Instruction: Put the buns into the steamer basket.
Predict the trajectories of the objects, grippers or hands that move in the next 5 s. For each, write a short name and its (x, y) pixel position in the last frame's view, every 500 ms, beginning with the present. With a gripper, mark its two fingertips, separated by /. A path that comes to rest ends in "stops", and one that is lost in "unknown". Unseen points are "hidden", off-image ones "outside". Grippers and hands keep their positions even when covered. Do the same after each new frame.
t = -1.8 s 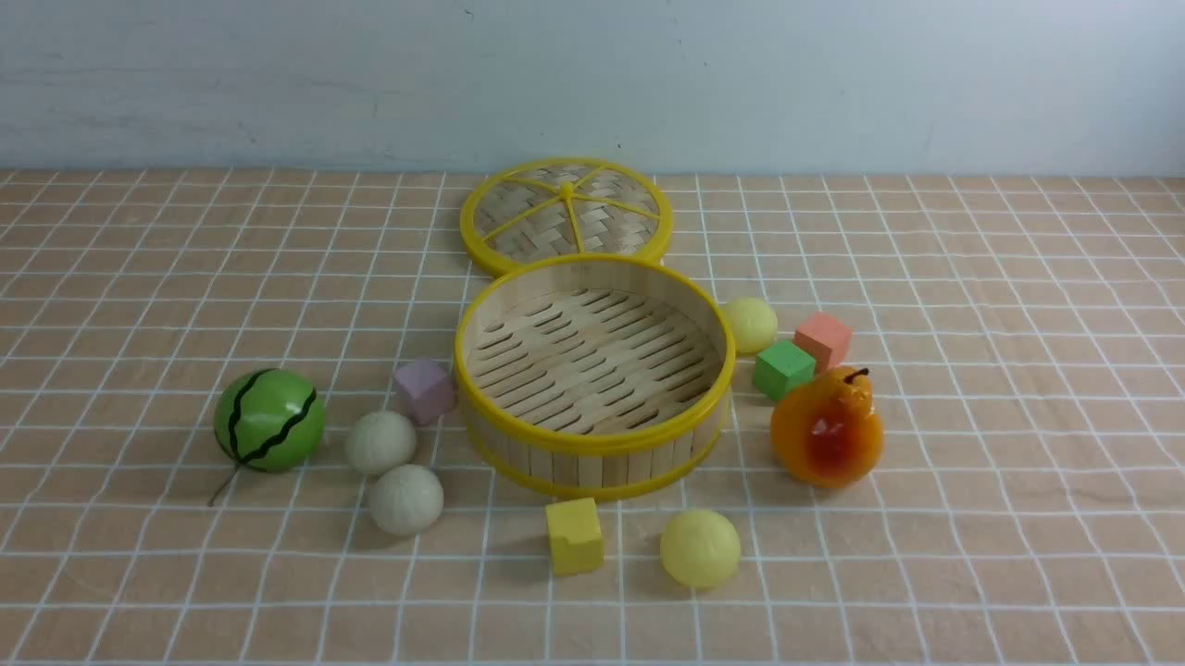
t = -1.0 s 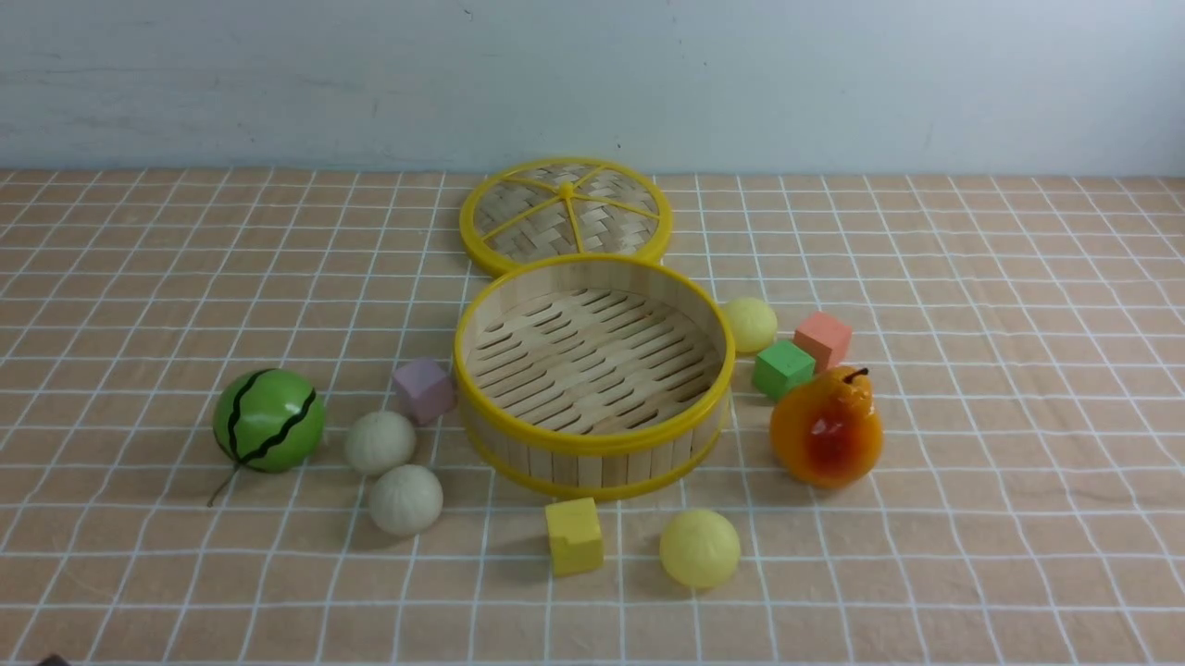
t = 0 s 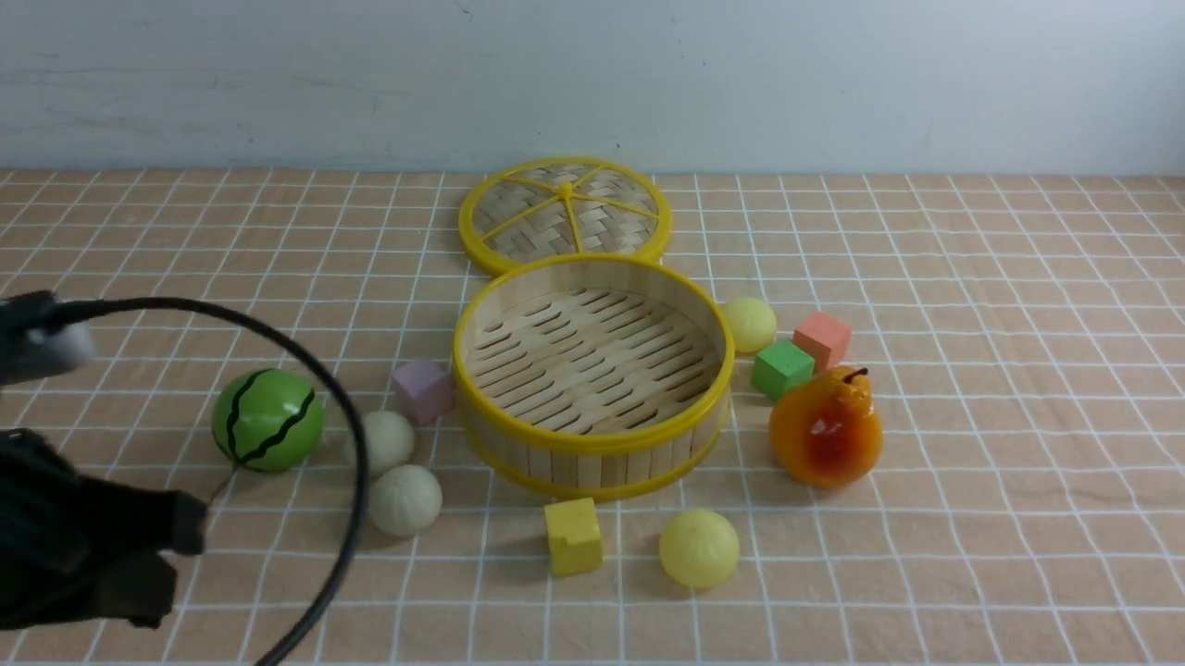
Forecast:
white bun: (406, 499) (406, 499) (406, 499) (416, 487) (457, 458) (591, 383) stops
white bun: (380, 442) hidden (380, 442) (380, 442) (380, 442) (380, 442) (380, 442) (380, 442) (380, 442) (380, 447) (438, 354)
robot's left gripper: (155, 589)/(155, 589) (414, 507)/(414, 507) (395, 447)/(435, 451) (407, 479)/(444, 483) (476, 411)/(476, 411) (604, 378)/(615, 380) (475, 343)/(525, 352) (370, 413)/(405, 417) (370, 400)/(406, 407) (395, 416)/(410, 418) (433, 315)/(433, 316)

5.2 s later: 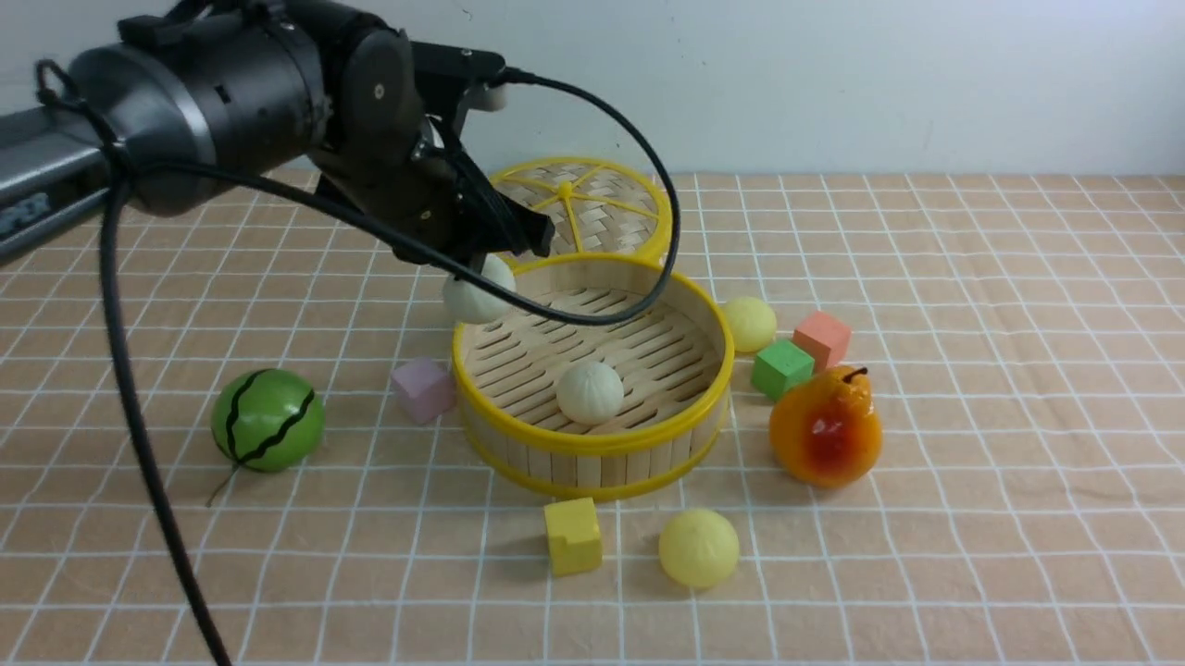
white bun: (478, 290) (513, 339) stops
yellow bun: (698, 548) (698, 548) (698, 548) (698, 548) (698, 548) (698, 548) (698, 548) (698, 548) (699, 550) (704, 543) (709, 492)
robot's left gripper: (490, 257)/(490, 257) (524, 311)/(550, 315) (467, 228)/(484, 228) (252, 409)/(252, 409) (193, 554)/(193, 554) stops
robot's right gripper: outside outside outside outside outside outside (991, 583)/(994, 582) (696, 533)/(724, 516) (666, 507)/(703, 490) (669, 534)/(700, 520) (696, 469)/(697, 468)

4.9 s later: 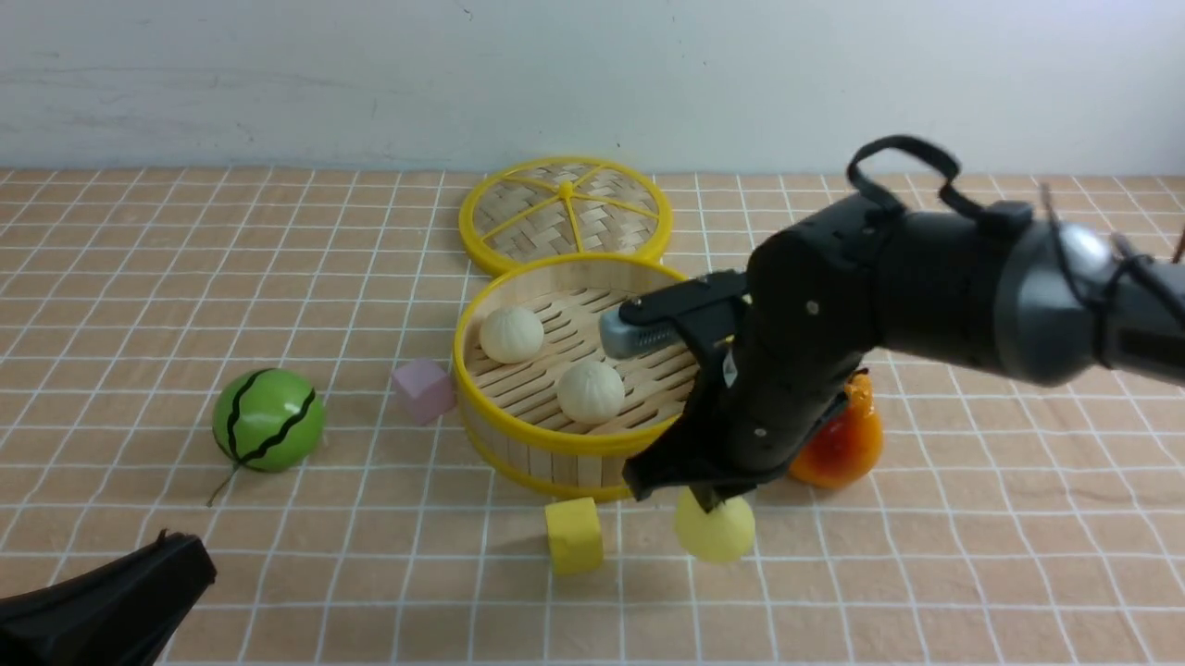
yellow bun: (713, 524) (691, 355) (681, 360) (670, 365) stops
yellow bun: hidden (746, 324) (746, 324) (746, 324) (746, 323) (747, 322) (748, 322) (750, 264) (633, 302) (613, 319) (613, 320)
robot's right gripper: (696, 501)/(697, 500) (668, 308)/(670, 308) (660, 351)/(685, 346) (733, 259)/(789, 246) (733, 301)/(771, 300) (729, 313)/(763, 312) (746, 309)/(748, 309) (754, 253)/(756, 253) (615, 274)/(620, 272) (589, 281)/(645, 268) (852, 267)/(852, 267)

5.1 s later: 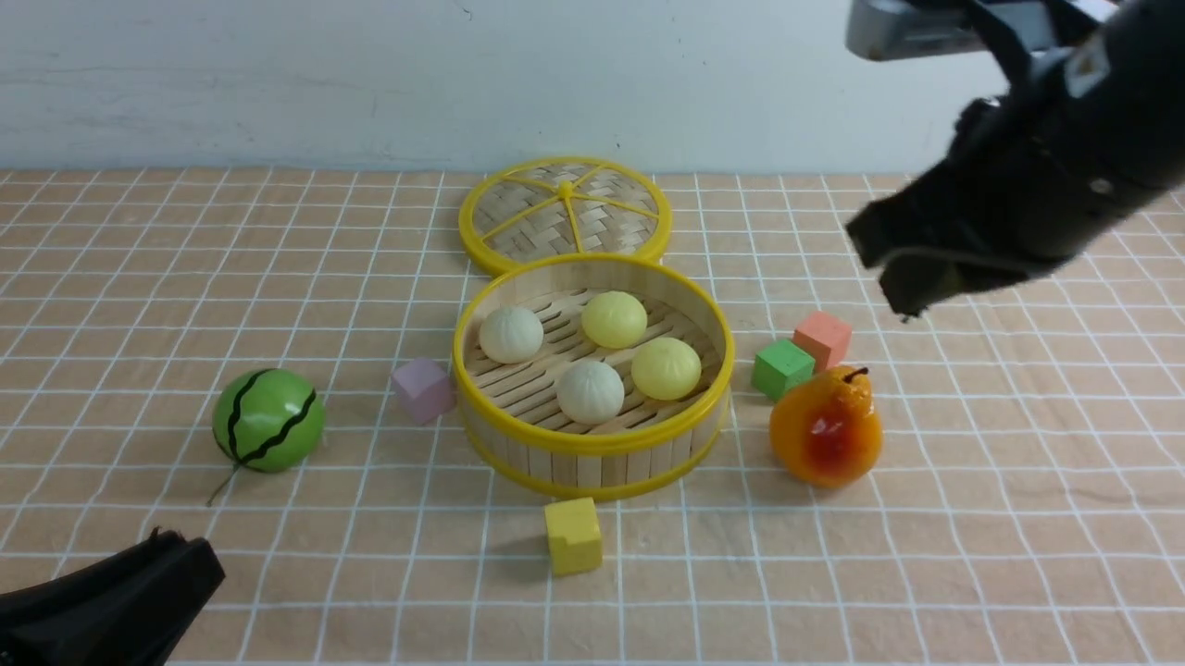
robot's left gripper: (183, 552)/(205, 557) (182, 552)/(206, 558) (181, 552)/(207, 559) (180, 554)/(209, 561) (181, 555)/(211, 563) (182, 556)/(215, 564) (175, 576)/(211, 587) outside/(2, 554) outside stops
robot's right gripper: (885, 286)/(886, 286) (1067, 378)/(1069, 377) outside outside outside outside outside stops

